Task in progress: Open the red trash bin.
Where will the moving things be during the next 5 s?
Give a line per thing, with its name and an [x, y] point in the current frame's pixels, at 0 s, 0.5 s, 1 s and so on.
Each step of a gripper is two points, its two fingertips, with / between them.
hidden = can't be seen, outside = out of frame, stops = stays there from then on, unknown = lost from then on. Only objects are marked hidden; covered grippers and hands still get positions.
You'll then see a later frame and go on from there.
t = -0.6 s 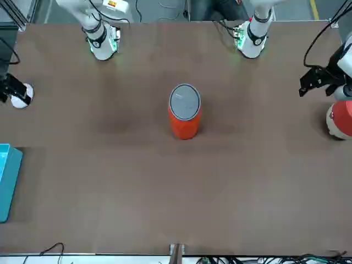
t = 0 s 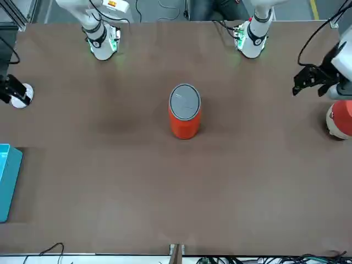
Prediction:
left gripper: [27, 105]/[30, 100] [52, 101]/[55, 97] [78, 97]/[81, 93] [107, 92]/[110, 88] [135, 87]/[140, 83] [151, 87]/[156, 82] [157, 88]/[161, 84] [165, 87]/[169, 83] [173, 88]/[177, 85] [176, 93]/[180, 89] [178, 97]/[182, 93]
right gripper: [294, 96]/[293, 90] [264, 105]/[262, 99] [237, 112]/[234, 106] [223, 113]/[221, 108] [209, 115]/[207, 110] [203, 114]/[201, 110] stops

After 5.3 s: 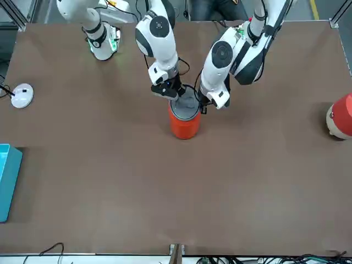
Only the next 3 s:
left gripper: [178, 98]/[182, 95] [174, 102]/[179, 98] [145, 109]/[149, 105] [116, 115]/[119, 111] [64, 107]/[67, 103] [23, 95]/[26, 91] [22, 94]/[25, 90]
right gripper: [203, 114]/[202, 110] [203, 114]/[202, 110] [215, 120]/[212, 117] [227, 126]/[223, 123] [250, 130]/[245, 127] [272, 123]/[268, 118] [278, 110]/[276, 104]

